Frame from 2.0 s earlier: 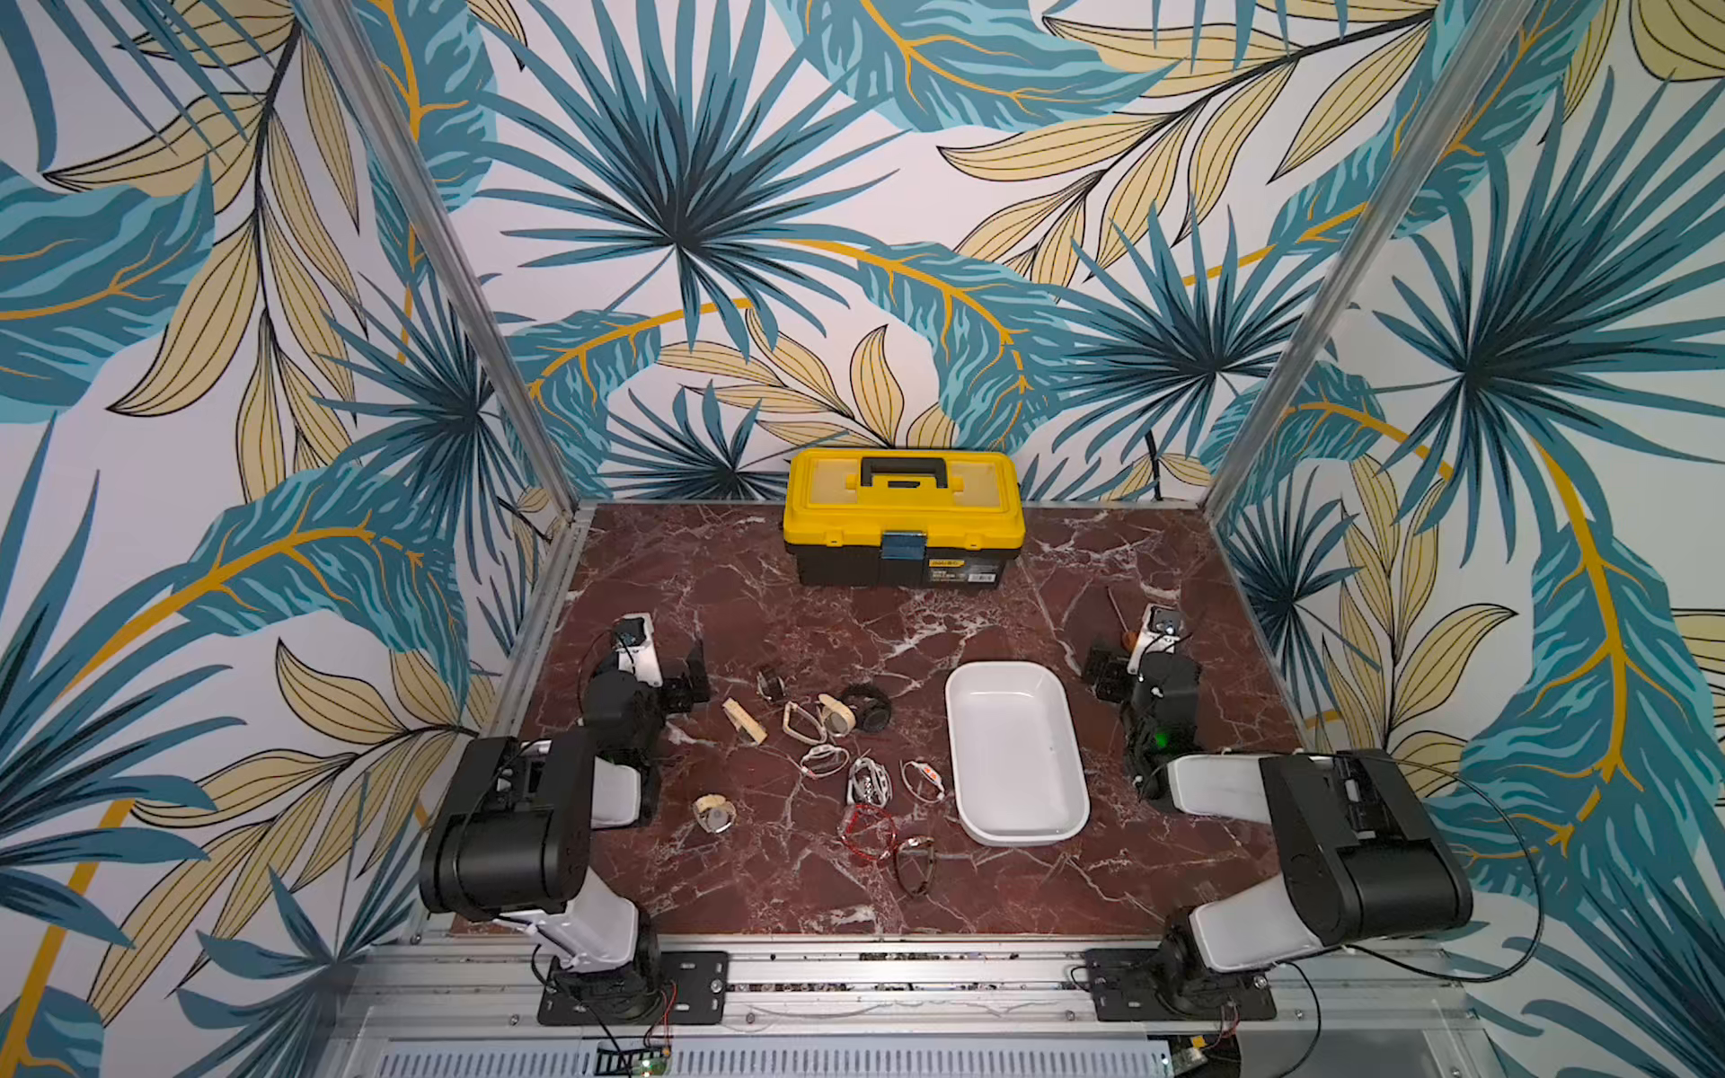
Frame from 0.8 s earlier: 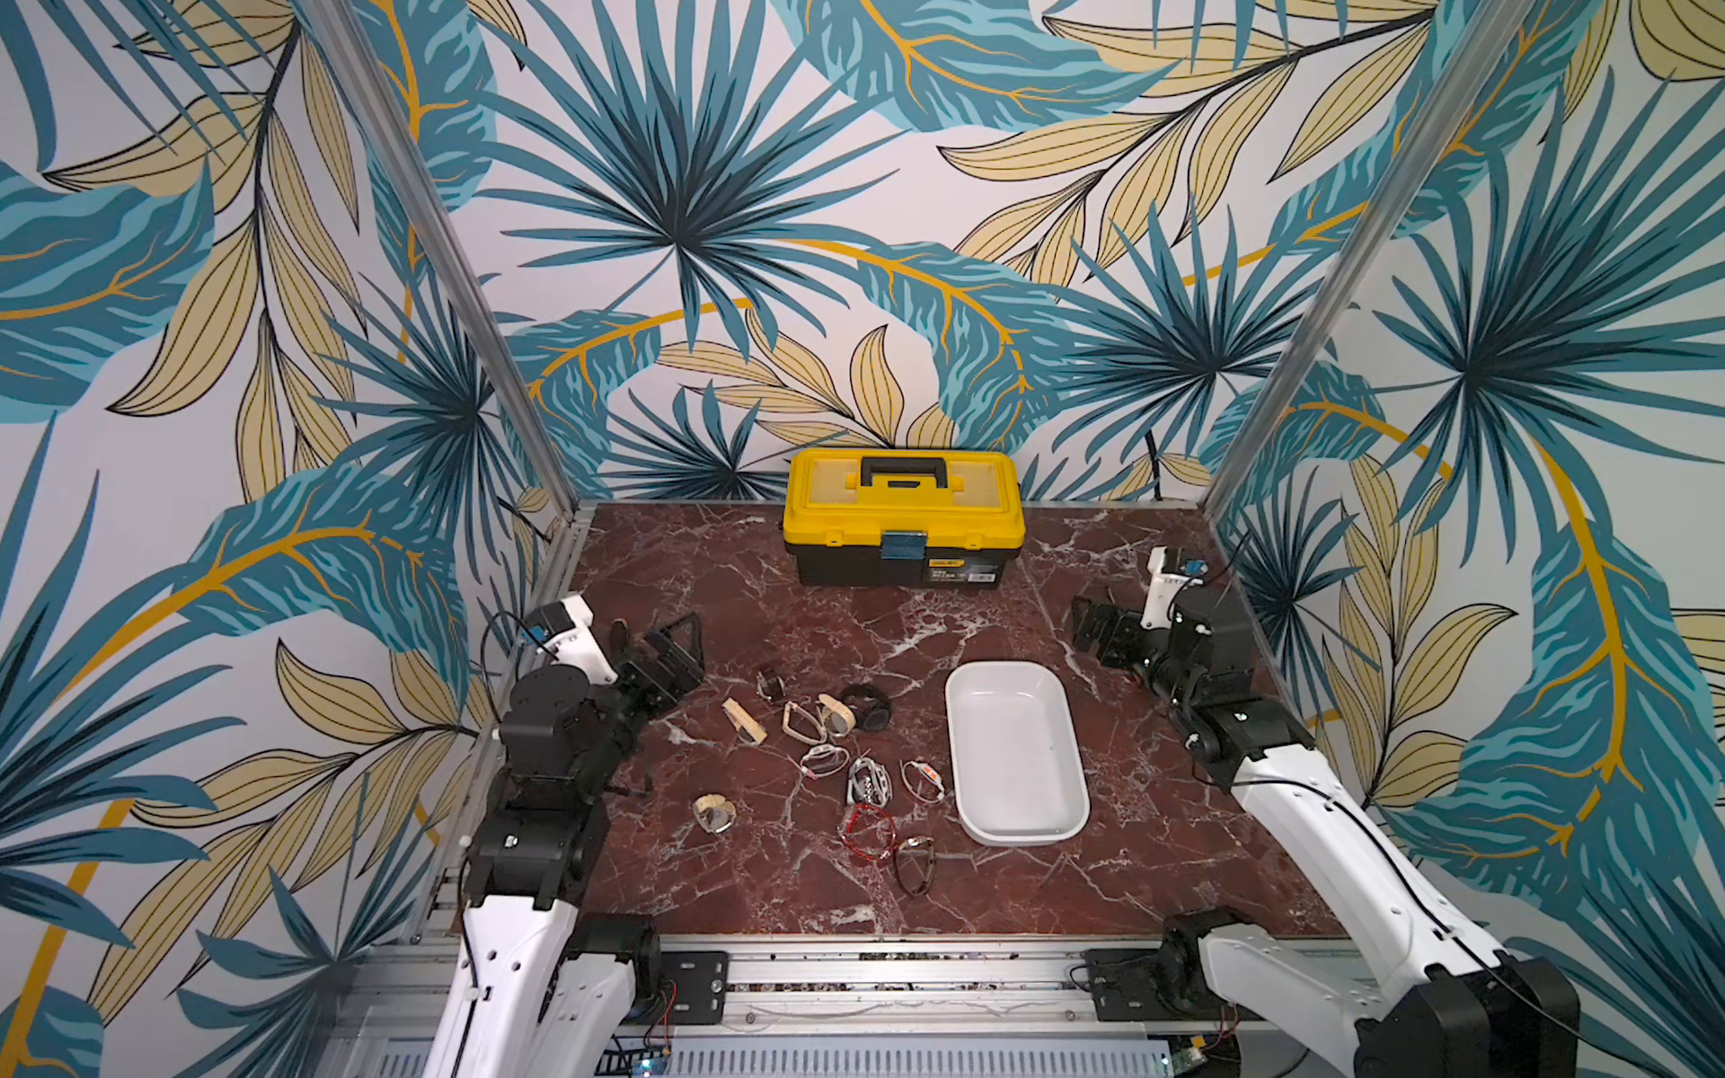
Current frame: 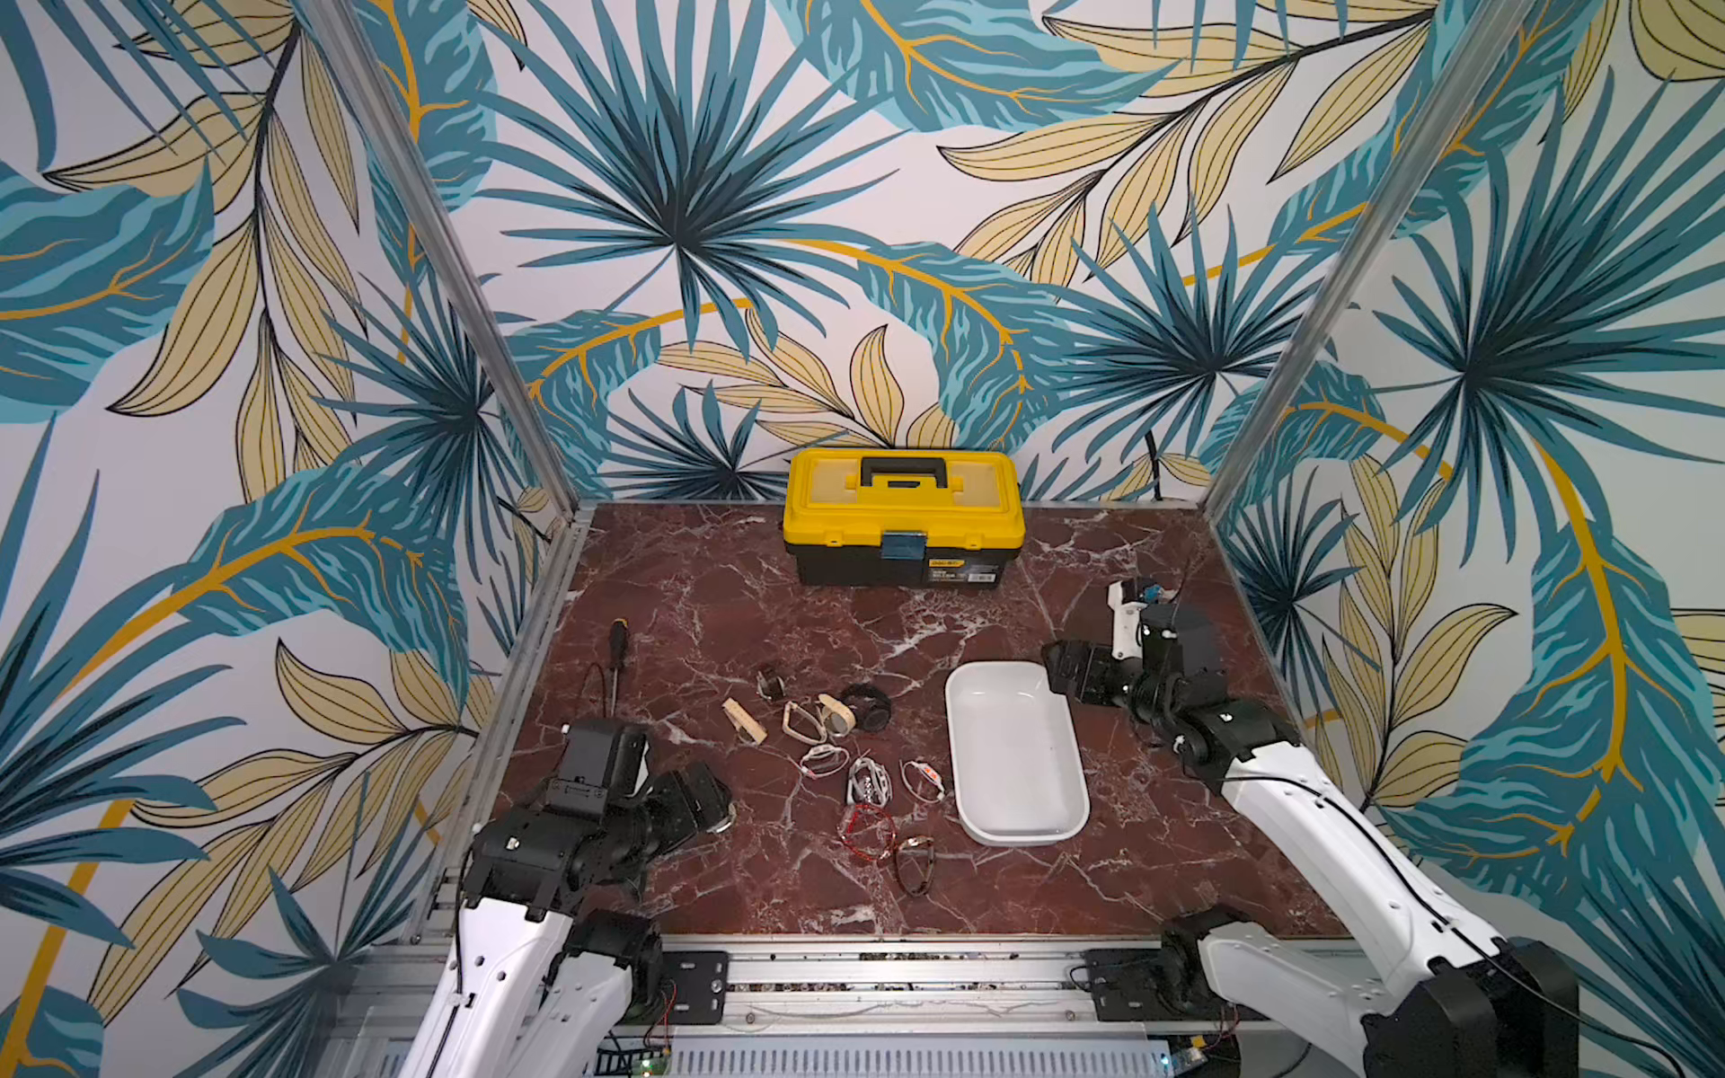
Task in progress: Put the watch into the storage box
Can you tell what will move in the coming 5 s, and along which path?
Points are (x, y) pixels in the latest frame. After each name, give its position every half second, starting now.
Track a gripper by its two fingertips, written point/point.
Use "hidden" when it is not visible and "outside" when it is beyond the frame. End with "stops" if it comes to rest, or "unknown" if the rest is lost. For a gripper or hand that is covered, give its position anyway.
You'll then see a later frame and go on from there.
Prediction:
beige watch with round dial: (712, 811) (712, 811) (712, 811) hidden hidden (854, 706) (881, 685) stops
left gripper: (701, 765)/(730, 803) (728, 765)/(736, 814) (747, 782)/(709, 825) (741, 806)/(703, 827) (728, 811)/(709, 822) (838, 698)/(838, 709) (862, 674)/(860, 687) stops
right gripper: (1043, 644)/(1051, 690) (1032, 652)/(1046, 698) (1030, 655)/(1043, 701) (1030, 658)/(1043, 703) (1024, 658)/(1040, 706) (962, 674)/(992, 714) (919, 676)/(943, 711) (914, 676)/(938, 711) (907, 679)/(929, 709) (889, 682)/(908, 701) (892, 687)/(898, 698)

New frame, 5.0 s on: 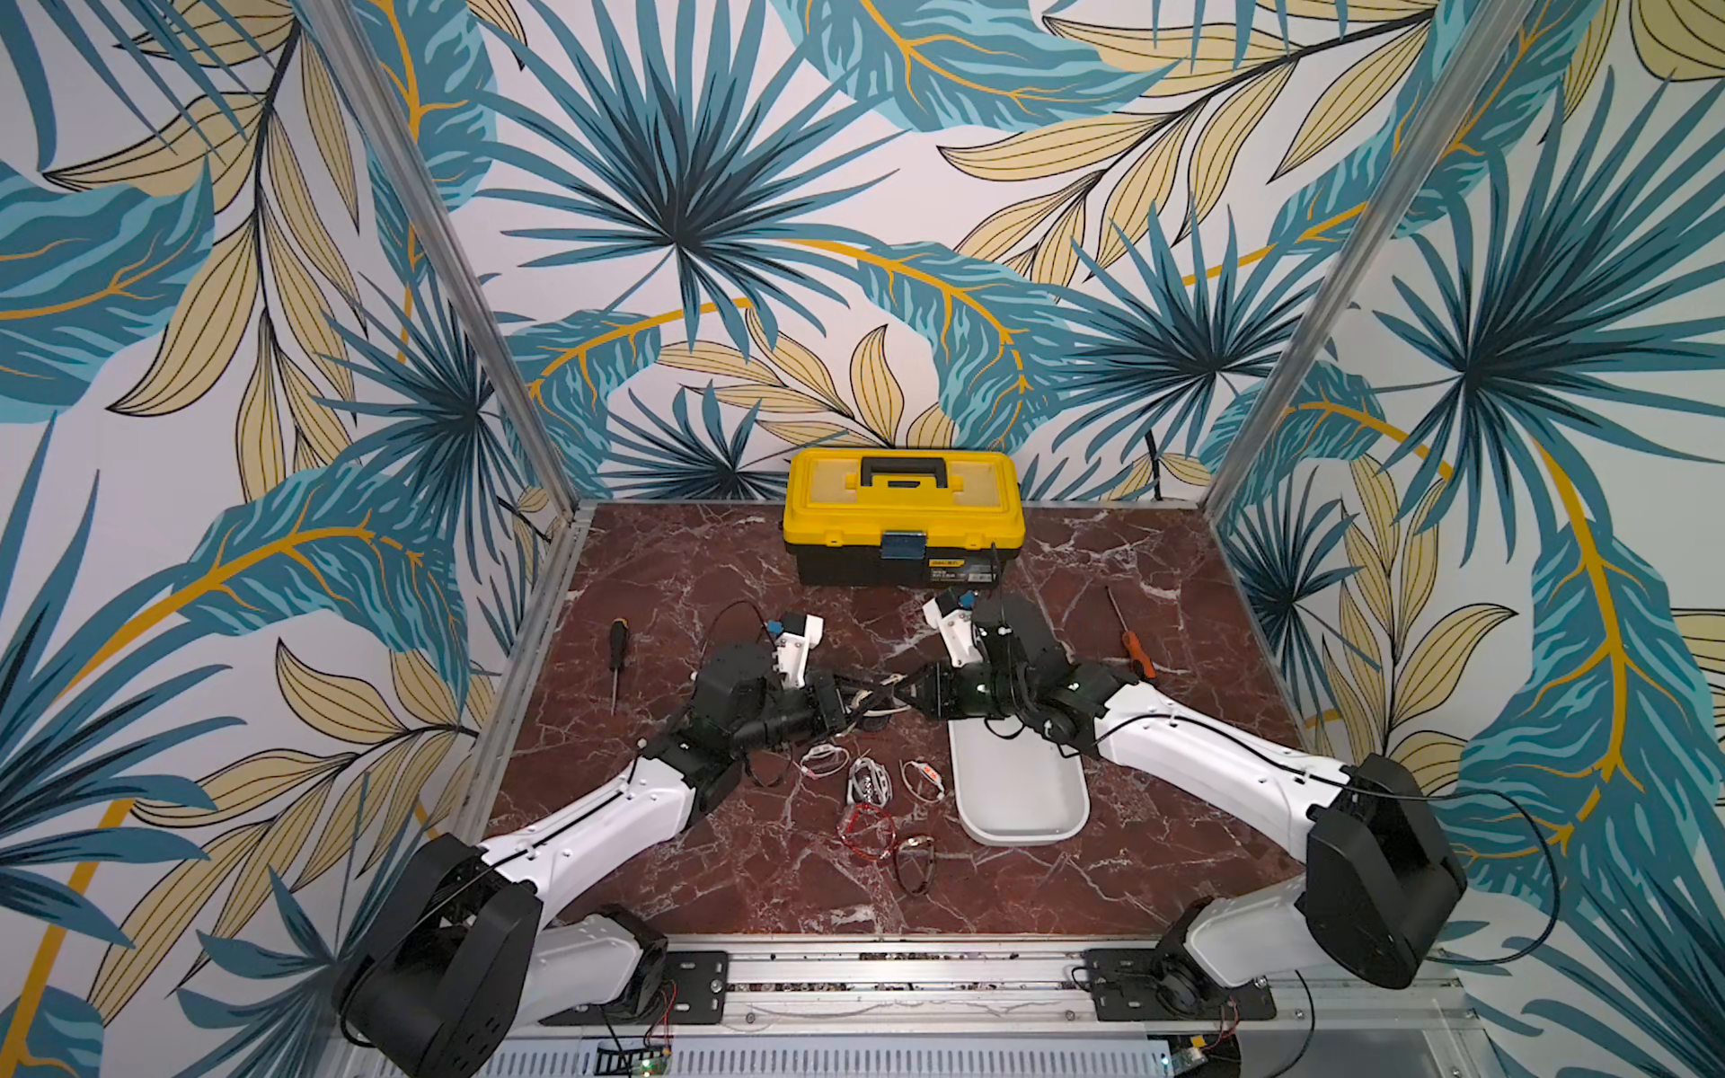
beige watch with round dial: (879, 695) (903, 685) (938, 694) (973, 704) (1008, 714) (1008, 714) (1008, 714) hidden hidden hidden (1008, 714)
tan strap watch: hidden hidden hidden hidden hidden (744, 720) (744, 720) (744, 720) (744, 720) (758, 703) (803, 660)
left gripper: (868, 685)/(865, 698) (879, 671)/(884, 714) (840, 680)/(844, 720) (801, 689)/(803, 727) (763, 698)/(763, 733) (752, 706)/(755, 736) (754, 706)/(749, 738) (757, 710)/(745, 736) (754, 717)/(744, 732) (765, 699)/(758, 713) (806, 654)/(800, 668)
right gripper: (892, 687)/(898, 698) (914, 676)/(916, 690) (943, 681)/(949, 694) (973, 685)/(981, 699) (1003, 690)/(1013, 703) (1003, 674)/(1013, 706) (964, 694)/(989, 726) (904, 738)/(944, 768) (873, 758)/(924, 788) (860, 751)/(911, 783) (847, 705)/(898, 740)

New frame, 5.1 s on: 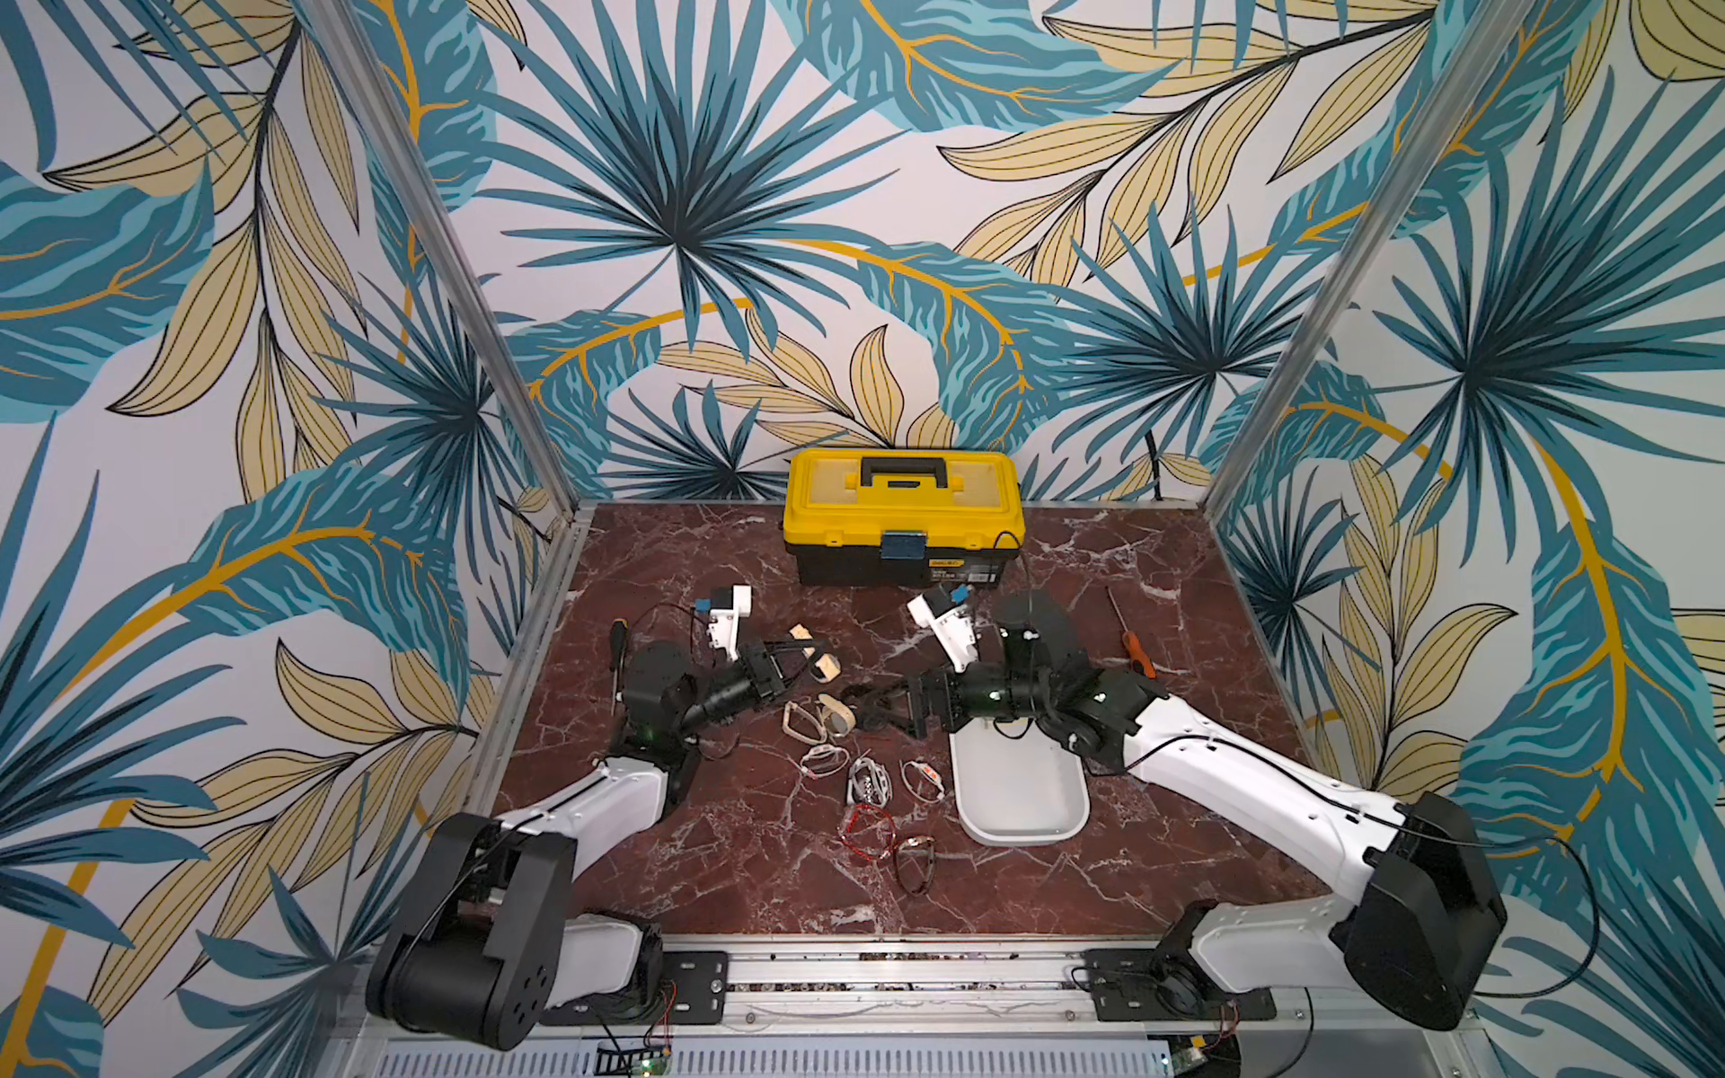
tan strap watch: (814, 649) (838, 651) (854, 657) (871, 663) (873, 663) (917, 678) (978, 701) hidden hidden (1018, 743) (1016, 741)
left gripper: (817, 644)/(811, 658) (844, 645)/(839, 659) (861, 650)/(856, 664) (879, 655)/(873, 668) (876, 652)/(873, 675) (860, 644)/(860, 678) (847, 650)/(842, 684) (850, 672)/(837, 706) (830, 691)/(821, 726) (813, 709)/(810, 745) (802, 708)/(804, 746)
right gripper: (844, 693)/(895, 728) (875, 666)/(914, 698) (877, 659)/(907, 689) (879, 652)/(900, 679) (873, 655)/(885, 674) (917, 672)/(924, 686) (996, 710)/(1003, 727) (1011, 740)/(1024, 755) (1005, 736)/(1022, 756) (997, 726)/(1017, 758) (986, 721)/(1015, 760)

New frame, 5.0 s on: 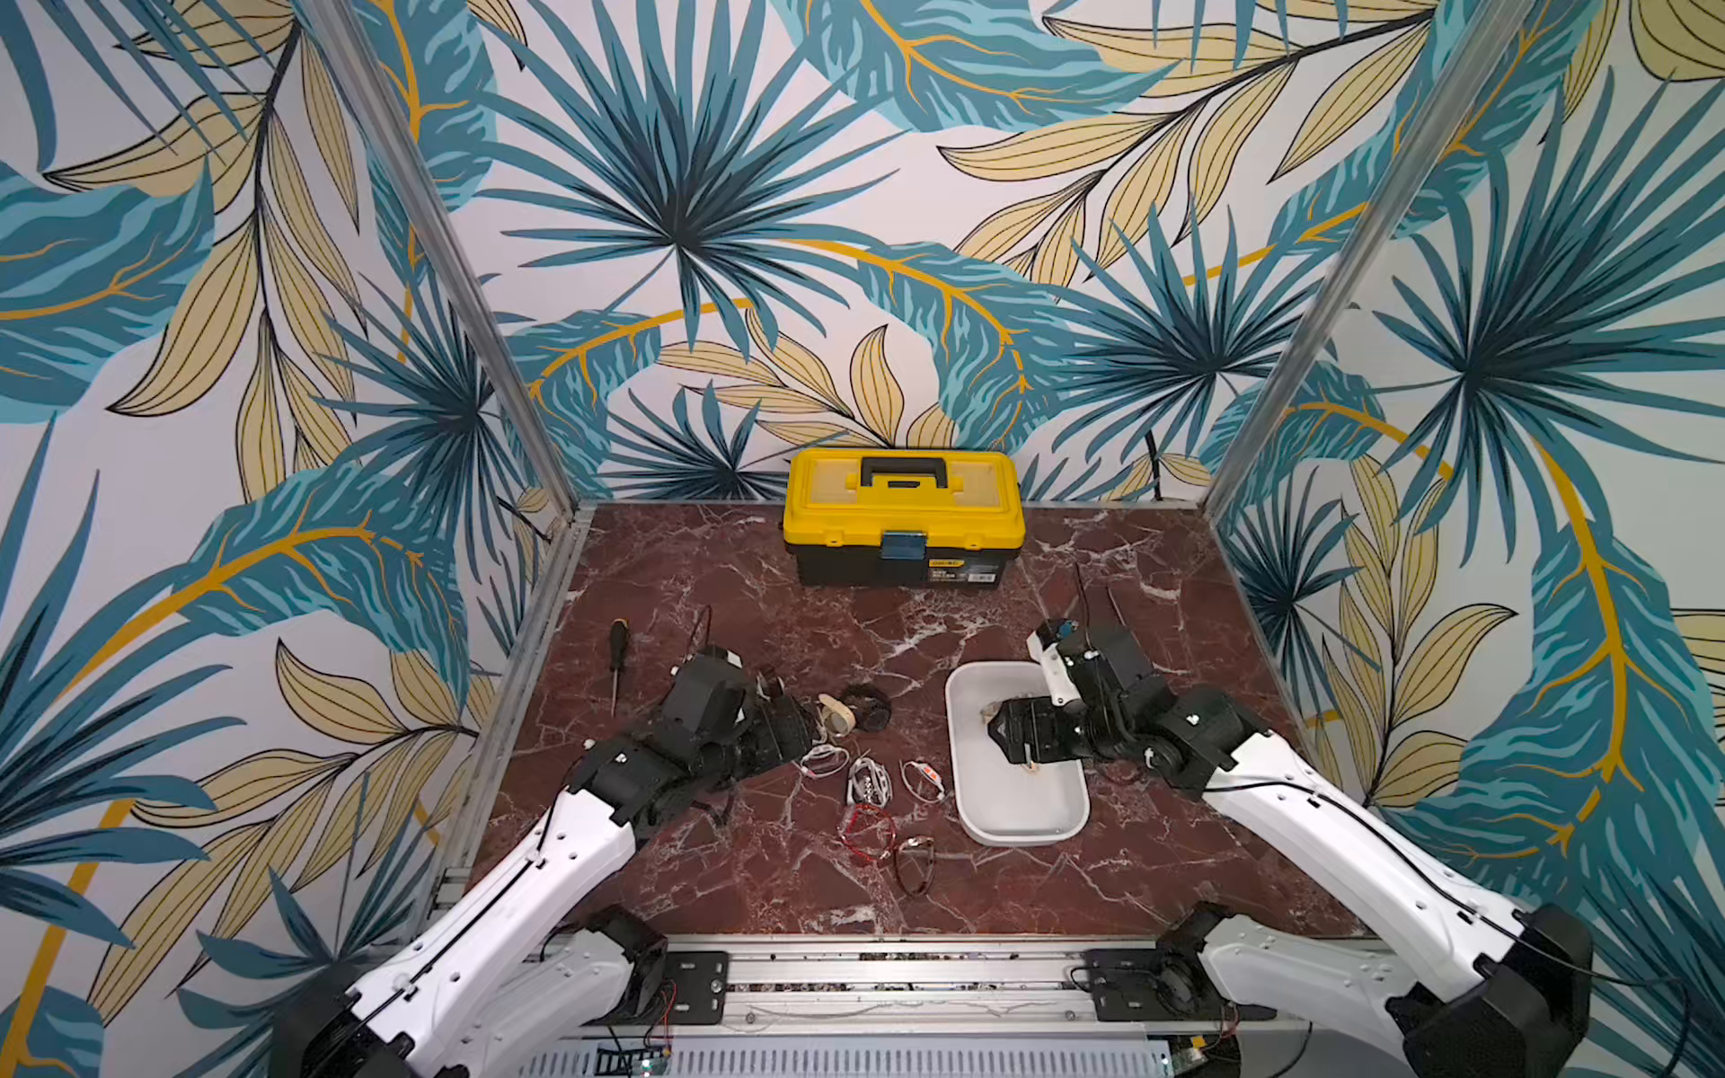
thin cream watch: (803, 722) (803, 722) (803, 722) (803, 722) (803, 722) (806, 721) (862, 723) (965, 730) hidden hidden hidden
left gripper: (803, 709)/(806, 747) (782, 698)/(784, 739) (793, 698)/(788, 733) (806, 706)/(795, 737) (806, 714)/(796, 732) (811, 713)/(801, 727) (869, 714)/(857, 728) (984, 729)/(971, 741) (999, 740)/(985, 750) (997, 737)/(978, 747) (998, 733)/(966, 740)
right gripper: (984, 722)/(1013, 760) (1007, 711)/(1036, 757) (996, 722)/(1028, 767) (984, 748)/(1029, 798) (976, 760)/(1027, 811) (979, 756)/(1029, 809) (1004, 759)/(1050, 815) (1046, 784)/(1092, 845) (1057, 792)/(1104, 854) stops

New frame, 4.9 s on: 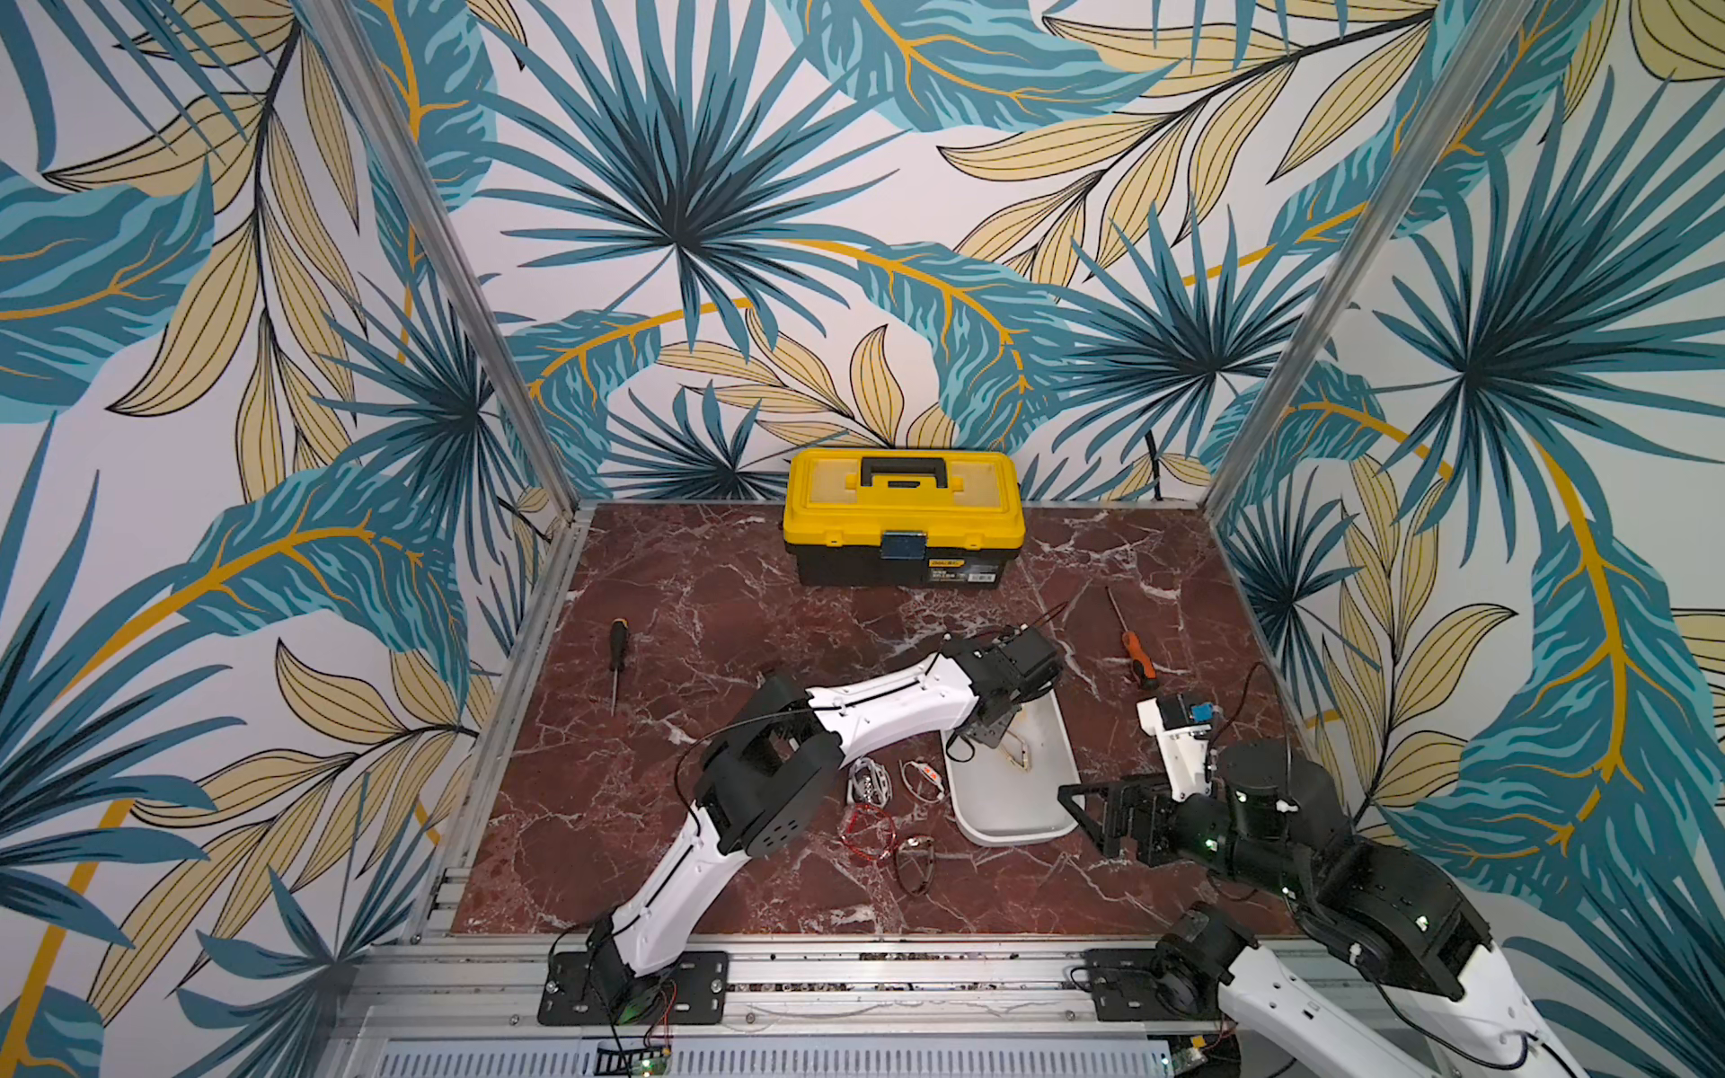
beige watch with gold case: hidden hidden hidden (836, 714) (836, 714) (836, 714) (836, 714) (836, 714) (823, 701) (846, 671) hidden
left gripper: (997, 736)/(968, 744) (1000, 711)/(957, 711) (929, 751)/(891, 780) (859, 790)/(824, 848) (826, 806)/(796, 879) (818, 806)/(793, 883) (817, 806)/(792, 884) (814, 803)/(790, 884) (810, 801)/(786, 884) (810, 798)/(785, 884) (822, 803)/(795, 884)
right gripper: (1057, 790)/(1105, 852) (1054, 792)/(1102, 854) (961, 749)/(1007, 789) (868, 705)/(911, 724) (828, 693)/(869, 705) (825, 702)/(863, 715) (825, 703)/(855, 715) (827, 706)/(843, 717) (818, 693)/(828, 706) (853, 671)/(862, 685) (984, 746)/(995, 762)

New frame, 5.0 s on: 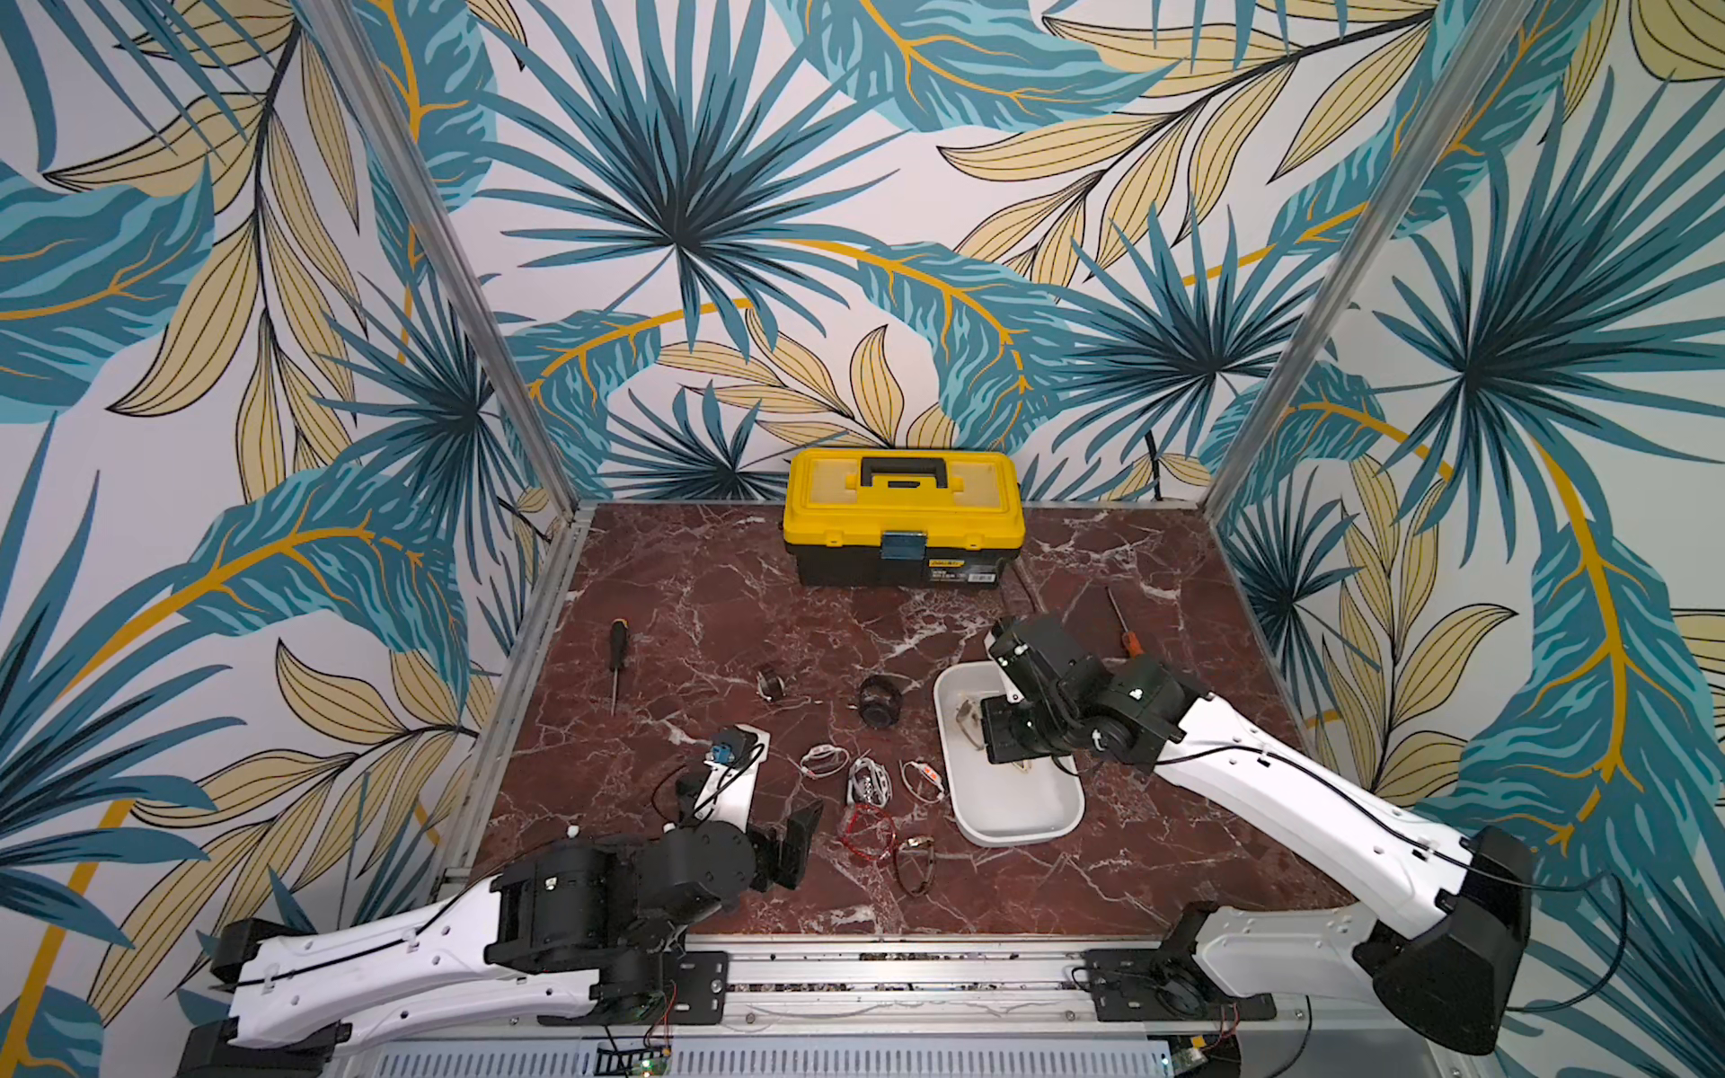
left gripper: (822, 803)/(795, 884) (827, 803)/(801, 884) (840, 813)/(809, 892) (850, 819)/(815, 897) (851, 819)/(816, 897) (852, 819)/(819, 897) (846, 784)/(836, 849) (838, 752)/(814, 801) (849, 750)/(809, 784) stops
right gripper: (984, 744)/(995, 760) (984, 779)/(997, 792) (989, 792)/(1004, 802) (990, 801)/(1011, 809) (983, 803)/(1019, 811) (973, 782)/(1003, 819) (1024, 808)/(1073, 873) (1024, 827)/(1081, 889) stops

